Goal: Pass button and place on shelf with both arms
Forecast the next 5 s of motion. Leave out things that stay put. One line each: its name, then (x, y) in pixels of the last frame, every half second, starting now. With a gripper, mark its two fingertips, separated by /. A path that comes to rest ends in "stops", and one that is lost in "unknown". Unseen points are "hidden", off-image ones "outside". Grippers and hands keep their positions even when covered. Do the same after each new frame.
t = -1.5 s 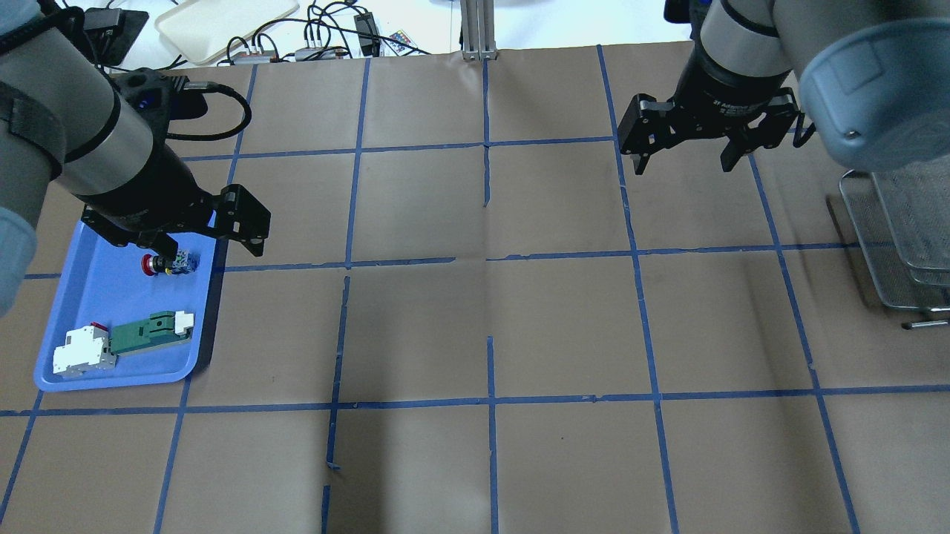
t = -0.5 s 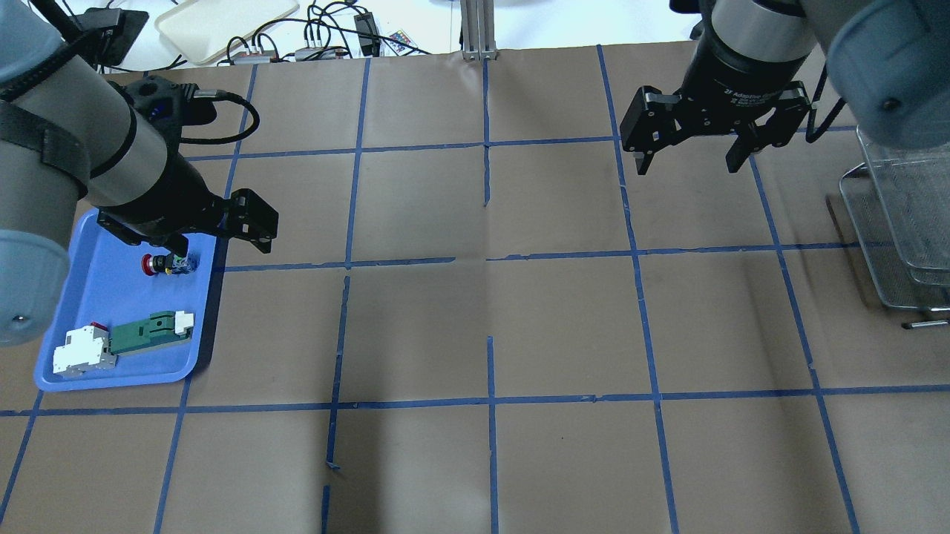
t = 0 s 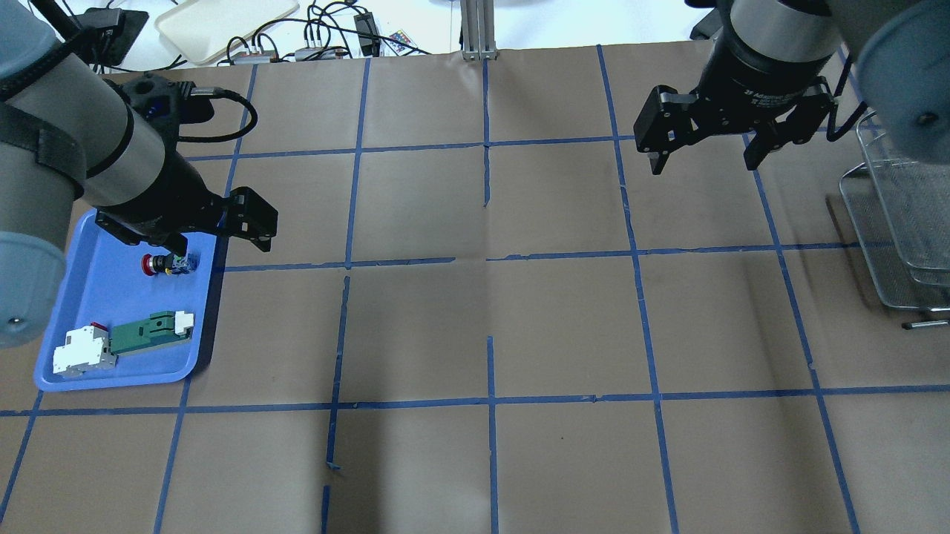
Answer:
robot's left gripper: (189, 249)/(266, 244) (190, 248)/(266, 244) (186, 242)/(263, 238) (109, 238)/(183, 218) (25, 272)/(84, 232) (44, 291)/(72, 237) (86, 258)/(93, 206) (123, 261)/(122, 213) (136, 270)/(137, 224) (148, 273)/(149, 228) (152, 278)/(153, 234)
robot's right gripper: (659, 167)/(745, 163) (659, 166)/(746, 162) (655, 166)/(741, 163) (658, 166)/(744, 163) (660, 168)/(746, 164) (660, 171)/(746, 167) (659, 173)/(745, 169) (658, 178)/(744, 174) (658, 183)/(743, 179) stops

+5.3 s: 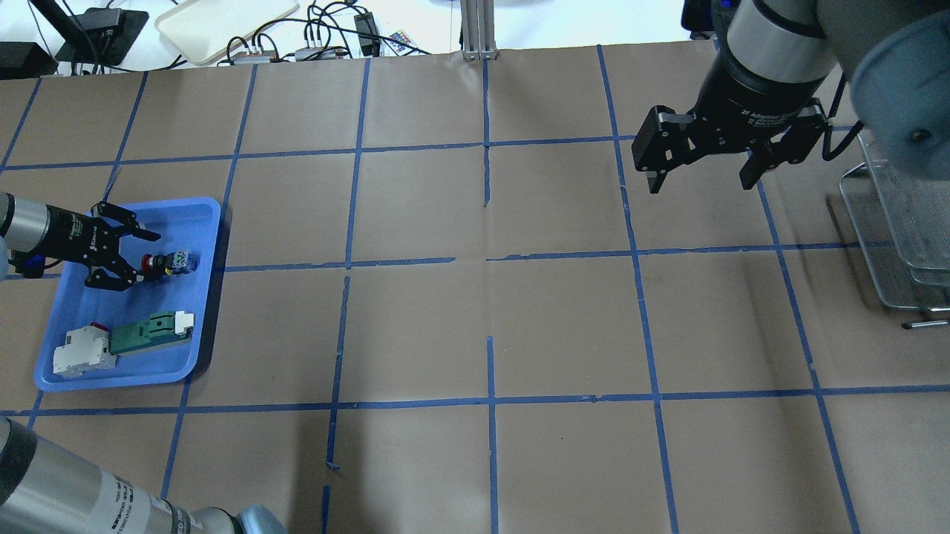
red push button: (169, 264) (166, 263) (162, 246) (203, 194) (326, 157) (428, 162) (505, 165) (537, 165) (547, 165) (556, 166) (562, 167)
robot's left gripper: (155, 278)/(156, 238) (161, 274)/(162, 255) (155, 260)/(156, 240) (196, 206)/(198, 185) (315, 171)/(317, 149) (417, 178)/(417, 154) (488, 182)/(485, 156) (518, 184)/(513, 157) (524, 184)/(519, 156) (529, 185)/(524, 157) (542, 189)/(536, 160)
robot's right gripper: (657, 186)/(742, 183) (658, 186)/(743, 183) (658, 185)/(743, 182) (653, 183)/(737, 177) (637, 198)/(706, 166) (641, 205)/(670, 142) (624, 213)/(628, 145) (605, 218)/(605, 149) (600, 216)/(596, 144) (578, 212)/(579, 140) (572, 209)/(578, 138)

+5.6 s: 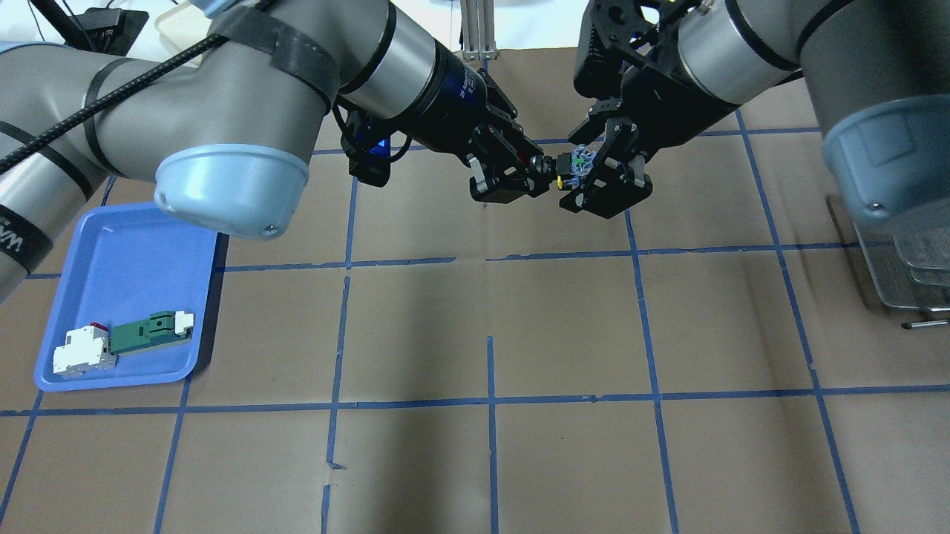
red push button: (563, 168) (559, 168) (565, 168) (656, 168) (746, 168) (881, 204) (948, 215) (941, 215) stops
robot's left gripper: (542, 189)/(537, 159) (543, 186)/(538, 157) (540, 190)/(533, 148) (513, 191)/(504, 121) (359, 178)/(375, 110) (224, 197)/(271, 140) (191, 198)/(258, 157) (200, 210)/(269, 178) (195, 219)/(268, 206) (185, 231)/(259, 227) (171, 231)/(248, 230)
robot's right gripper: (567, 205)/(575, 147) (567, 192)/(571, 160) (568, 193)/(572, 161) (591, 194)/(594, 162) (751, 187)/(749, 157) (941, 225)/(930, 196) outside outside outside (792, 183)/(814, 126) (698, 169)/(741, 119)

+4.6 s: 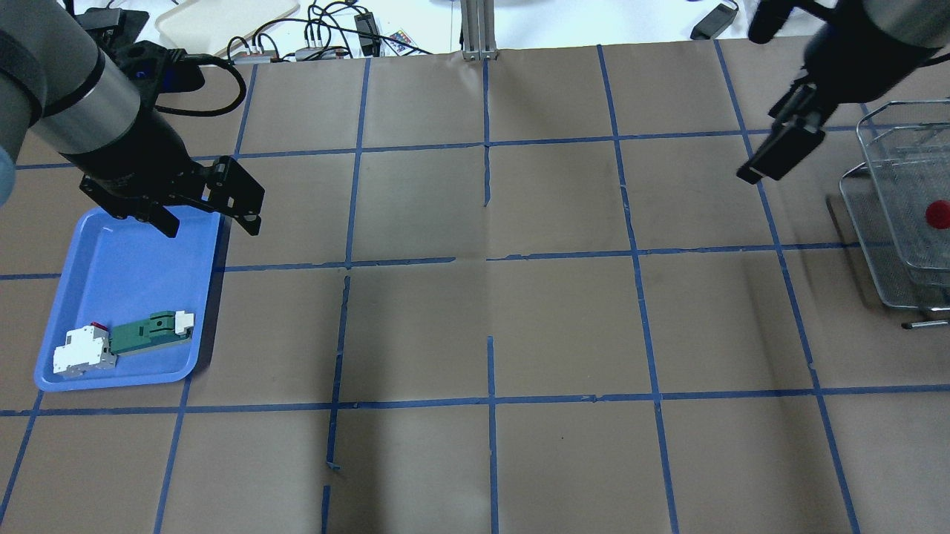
robot's left gripper: (180, 231)/(255, 228) (169, 231)/(245, 231) stops
robot's right gripper: (751, 177)/(780, 120) (691, 165)/(737, 119) (662, 154)/(722, 119) (662, 153)/(725, 121) (661, 150)/(732, 126) (662, 171)/(740, 165) (656, 176)/(740, 176) stops

